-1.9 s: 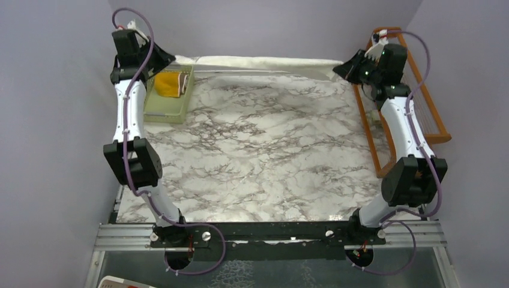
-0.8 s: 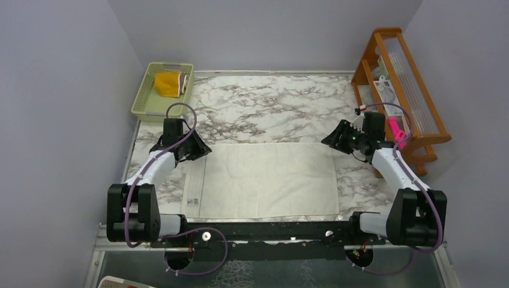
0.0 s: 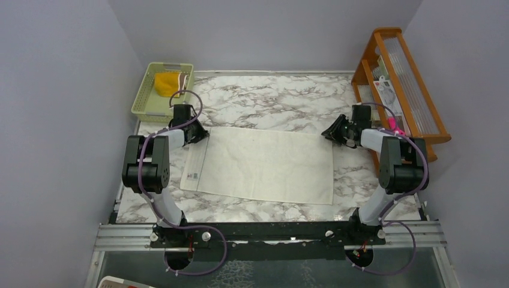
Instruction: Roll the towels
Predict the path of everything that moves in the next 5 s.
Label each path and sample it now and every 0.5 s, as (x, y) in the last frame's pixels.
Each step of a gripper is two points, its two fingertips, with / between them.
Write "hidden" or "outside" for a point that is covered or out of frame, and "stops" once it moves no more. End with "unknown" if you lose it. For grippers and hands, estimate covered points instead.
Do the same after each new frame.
cream towel: (261, 165) (259, 162) (259, 162) (259, 162) (261, 159) (262, 156) (264, 154) (266, 152) (267, 151) (269, 128) (269, 132)
robot's left gripper: (207, 134)/(208, 134) (203, 114)/(208, 112) (189, 126)/(194, 124) (189, 127)/(195, 125) (188, 128)/(194, 126) (191, 119)/(202, 117) (194, 122)/(205, 120) (198, 124)/(208, 123) (204, 122)/(204, 122) (207, 87)/(207, 87) (202, 109)/(202, 109)
robot's right gripper: (323, 134)/(326, 136) (329, 116)/(336, 120) (327, 137)/(336, 140) (327, 138)/(335, 140) (328, 135)/(333, 135) (329, 121)/(330, 122) (330, 116)/(331, 116) (330, 117)/(331, 117) (333, 119)/(334, 119) (338, 101)/(339, 101) (343, 110)/(344, 110)

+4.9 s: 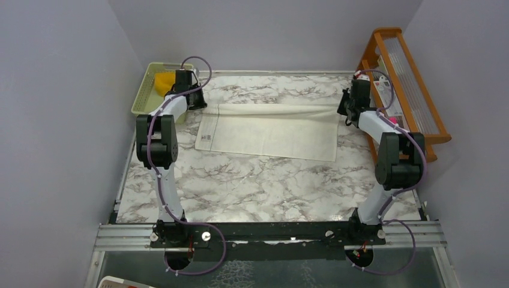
cream towel: (269, 130) (268, 136) (267, 137) (266, 138) (266, 140) (266, 142) (266, 143) (266, 144) (266, 144) (271, 141) (274, 139)
robot's left gripper: (204, 105)/(204, 105) (198, 114)/(199, 114) (193, 131)/(197, 129) (192, 123)/(201, 118) (230, 124)/(233, 123) (229, 125)/(232, 125) (230, 124)/(233, 123) (229, 126)/(233, 125) (216, 136)/(222, 133) (199, 135)/(209, 130) (201, 138)/(212, 134)
robot's right gripper: (342, 107)/(343, 107) (345, 122)/(346, 123) (345, 135)/(350, 139) (337, 130)/(347, 135) (306, 134)/(315, 135) (310, 139)/(319, 140) (313, 150)/(323, 150) (306, 153)/(317, 153) (301, 145)/(311, 146) (312, 134)/(321, 139) (311, 134)/(319, 138)

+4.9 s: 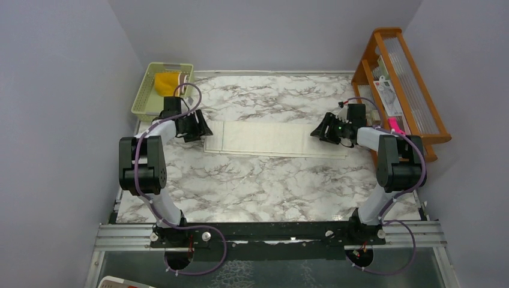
cream towel: (274, 139) (272, 140) (270, 140) (245, 139) (248, 139) (251, 139) (252, 140) (255, 141) (262, 141) stops
robot's left gripper: (201, 137)/(212, 133) (209, 139)/(216, 136) (206, 142)/(206, 142) (177, 134)/(177, 134) (193, 120)/(194, 120) (182, 128)/(183, 128) (169, 145)/(178, 142) (176, 151)/(188, 143) (186, 147)/(195, 139) (199, 149)/(205, 142) (195, 154)/(202, 144)
robot's right gripper: (311, 134)/(319, 138) (310, 135)/(318, 139) (309, 134)/(317, 138) (301, 133)/(312, 136) (302, 133)/(313, 136) (281, 131)/(292, 131) (288, 134)/(298, 137) (298, 132)/(308, 135) (306, 131)/(315, 135) stops

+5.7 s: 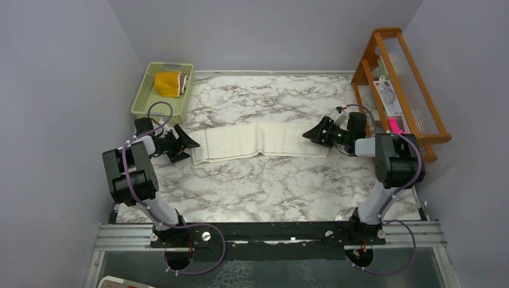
cream towel: (260, 142) (260, 142) (260, 142) (260, 142) (260, 142) (260, 142) (260, 143) (260, 143) (257, 143) (243, 142) (259, 142)
robot's left gripper: (189, 156)/(199, 146) (185, 156)/(194, 146) (181, 157)/(190, 147) (181, 157)/(189, 146) (182, 157)/(190, 146) (182, 157)/(190, 145) (190, 156)/(196, 144) (194, 155)/(197, 146) (191, 148)/(192, 148) (176, 131)/(176, 131) (231, 117)/(231, 117)
robot's right gripper: (304, 135)/(311, 139) (268, 131)/(281, 125) (212, 180)/(219, 162) (205, 170)/(208, 152) (197, 164)/(198, 149) (198, 159)/(198, 158) (199, 163)/(199, 162) (197, 162)/(198, 161) (206, 165)/(209, 155) (258, 139)/(270, 127) (292, 132)/(309, 127)

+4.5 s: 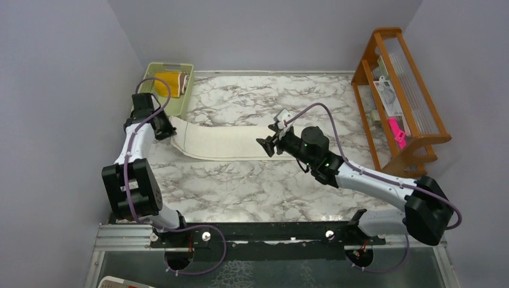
cream towel: (242, 142) (258, 142) (270, 142) (274, 142) (279, 144) (282, 144) (283, 144) (284, 144) (283, 144) (276, 147) (271, 142)
robot's left gripper: (175, 133)/(176, 133) (227, 116)/(228, 116) (272, 120)/(273, 120) (281, 134)/(282, 134) (293, 139)/(293, 139) (298, 137)/(299, 137) (307, 132)/(308, 132) (298, 137)/(316, 137) (256, 122)/(267, 119) (251, 144)/(258, 141) (256, 165)/(265, 162)
robot's right gripper: (257, 138)/(268, 126) (290, 133)/(306, 128) (311, 131)/(329, 130) (316, 133)/(335, 131) (317, 133)/(336, 132) (319, 133)/(338, 132) (321, 133)/(340, 132) (325, 133)/(345, 131) (294, 131)/(310, 132) (295, 143)/(306, 148) (275, 116)/(285, 118)

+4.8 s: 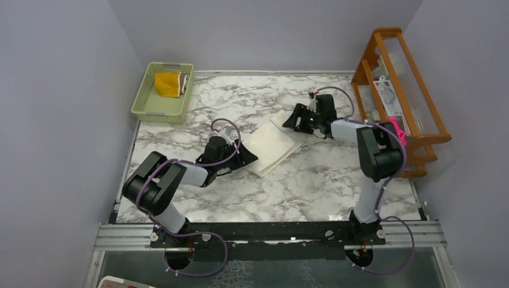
cream towel: (272, 145) (270, 138) (268, 134) (265, 136) (262, 138) (261, 136) (261, 136) (261, 136) (261, 137) (259, 143) (258, 143)
robot's left gripper: (250, 161)/(257, 158) (265, 149)/(274, 146) (258, 137)/(258, 137) (258, 155)/(259, 155) (254, 163)/(254, 163) (250, 151)/(251, 150) (230, 143)/(238, 141) (227, 157)/(234, 154) (224, 156)/(231, 153) (224, 152)/(230, 149) (225, 150)/(232, 148)
robot's right gripper: (284, 125)/(295, 129) (265, 105)/(275, 104) (270, 140)/(271, 140) (267, 163)/(268, 163) (281, 162)/(281, 162) (281, 150)/(288, 146) (265, 173)/(266, 153) (260, 170)/(258, 158) (258, 165)/(257, 162) (254, 174)/(254, 173) (248, 164)/(248, 163)

